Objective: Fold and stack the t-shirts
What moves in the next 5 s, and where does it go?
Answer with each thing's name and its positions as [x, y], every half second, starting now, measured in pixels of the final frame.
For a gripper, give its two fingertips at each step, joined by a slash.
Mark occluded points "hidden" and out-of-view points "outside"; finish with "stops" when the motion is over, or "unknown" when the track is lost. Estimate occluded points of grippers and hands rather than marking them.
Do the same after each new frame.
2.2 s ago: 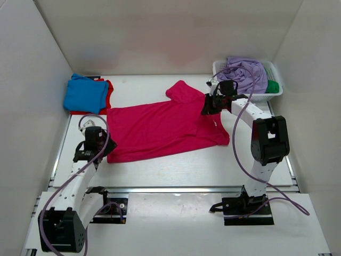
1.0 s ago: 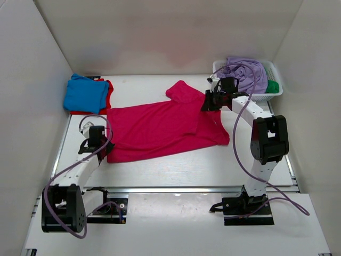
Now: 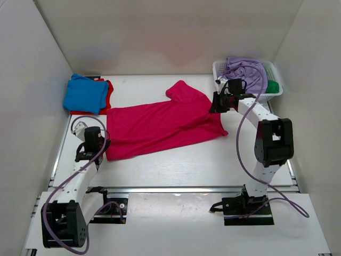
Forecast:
robot's left gripper: [105, 140]/[105, 140] [109, 140]/[109, 140] [110, 145]/[110, 145] [106, 148]/[106, 148] [106, 153]/[106, 153] [105, 151]/[105, 151] [105, 152]/[105, 152] [104, 148]/[104, 148] [104, 145]/[104, 145] [104, 146]/[104, 146] [106, 148]/[106, 148]
robot's right gripper: [209, 112]/[209, 112] [215, 114]/[215, 114] [217, 123]/[217, 123] [218, 126]/[218, 126] [220, 130]/[220, 130] [219, 127]/[219, 127] [215, 123]/[215, 123] [210, 117]/[210, 117] [202, 113]/[202, 113] [195, 110]/[195, 110] [195, 110]/[195, 110]

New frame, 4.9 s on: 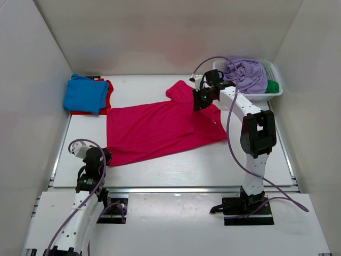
magenta t-shirt: [165, 126] [165, 126] [165, 126] [165, 126] [165, 126] [165, 126] [169, 130] [174, 136] [175, 140] stops
robot's left gripper: [105, 148]/[105, 148] [105, 150]/[108, 147] [105, 141]/[115, 133] [109, 163]/[122, 156] [106, 167]/[119, 160] [111, 161]/[113, 161] [113, 160]/[113, 160] [113, 163]/[113, 163] [103, 152]/[118, 145] [112, 130]/[125, 124] [115, 117]/[127, 112]
robot's right gripper: [194, 110]/[194, 110] [196, 109]/[200, 107] [208, 106]/[217, 103] [214, 132]/[224, 132] [214, 131]/[223, 131] [214, 134]/[223, 135] [221, 142]/[221, 142] [225, 161]/[225, 161] [225, 148]/[233, 149] [209, 107]/[216, 107] [199, 89]/[206, 90]

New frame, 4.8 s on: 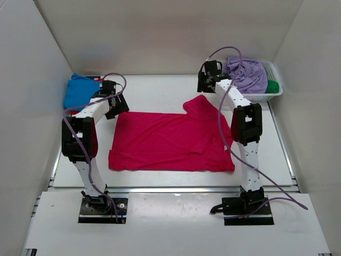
magenta t-shirt: [175, 140] [175, 140] [175, 140] [175, 140] [175, 140] [174, 135] [174, 136] [172, 139] [171, 142] [170, 144] [170, 146]
robot's left gripper: [114, 117]/[127, 112] [114, 118]/[125, 114] [116, 115]/[125, 112] [121, 114]/[121, 114] [120, 115]/[120, 115] [124, 101]/[124, 101] [120, 111]/[120, 111] [119, 112]/[119, 112] [118, 119]/[118, 119] [112, 125]/[112, 125] [111, 133]/[111, 133]
robot's right gripper: [201, 92]/[208, 92] [198, 89]/[205, 89] [198, 93]/[206, 94] [201, 98]/[203, 98] [203, 98]/[203, 98] [204, 91]/[204, 91] [206, 97]/[206, 97] [210, 115]/[210, 115] [210, 124]/[210, 124] [212, 134]/[212, 134] [212, 142]/[212, 142]

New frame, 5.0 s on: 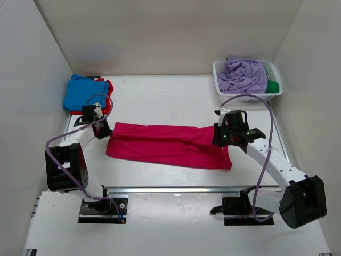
magenta t-shirt: [170, 146] [169, 146] [169, 146] [169, 147] [169, 147] [167, 145] [160, 140] stops
robot's left gripper: [111, 133]/[111, 133] [111, 136]/[111, 136] [111, 137]/[111, 137] [108, 127]/[117, 123] [124, 135]/[129, 134] [133, 146]/[135, 146] [139, 169]/[140, 169] [139, 138]/[147, 135] [156, 109]/[157, 109] [168, 100]/[168, 100] [167, 101]/[168, 101]
robot's right gripper: [212, 142]/[212, 142] [208, 153]/[208, 153] [208, 160]/[208, 160] [205, 158]/[214, 155] [205, 155]/[213, 154] [198, 141]/[206, 140] [174, 104]/[180, 103] [179, 94]/[185, 93] [177, 125]/[177, 125] [156, 167]/[156, 167] [157, 176]/[157, 176]

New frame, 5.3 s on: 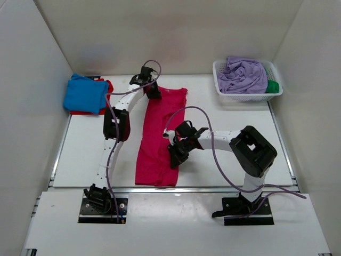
magenta t-shirt: [161, 137] [161, 135] [161, 134] [161, 134] [161, 134] [161, 135] [161, 132] [161, 126] [161, 121] [160, 119] [160, 116]
robot's left gripper: [159, 99]/[160, 98] [161, 86]/[162, 84] [136, 120]/[141, 118] [134, 172]/[143, 171] [136, 174]/[145, 173] [143, 179]/[143, 179] [139, 170]/[139, 170] [141, 144]/[141, 144] [142, 131]/[142, 131] [142, 124]/[142, 124] [143, 121]/[143, 121]
robot's right gripper: [172, 167]/[172, 167] [176, 167]/[176, 167] [178, 159]/[182, 156] [181, 182]/[190, 179] [175, 180]/[184, 178] [180, 180]/[180, 180] [181, 177]/[181, 177] [183, 148]/[183, 148] [181, 136]/[181, 136] [180, 127]/[180, 127] [179, 123]/[179, 123]

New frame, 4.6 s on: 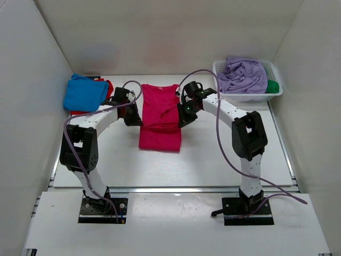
magenta t-shirt: [160, 118] [159, 116] [160, 114] [160, 114] [160, 114] [160, 114] [161, 119] [160, 135] [161, 136] [161, 132] [160, 131]
robot's left gripper: [142, 124]/[142, 124] [143, 121]/[143, 121] [137, 114]/[145, 108] [133, 131]/[143, 127] [131, 141]/[142, 137] [137, 141]/[145, 138] [143, 143]/[143, 143] [142, 159]/[142, 159] [142, 155]/[142, 155] [141, 129]/[141, 129] [139, 121]/[139, 121]
robot's right gripper: [180, 127]/[180, 127] [179, 123]/[179, 123] [178, 116]/[183, 115] [182, 125]/[188, 125] [172, 139]/[181, 138] [173, 142]/[179, 142] [174, 147]/[174, 147] [181, 162]/[181, 162] [183, 157]/[183, 157] [182, 130]/[182, 130] [178, 119]/[178, 119]

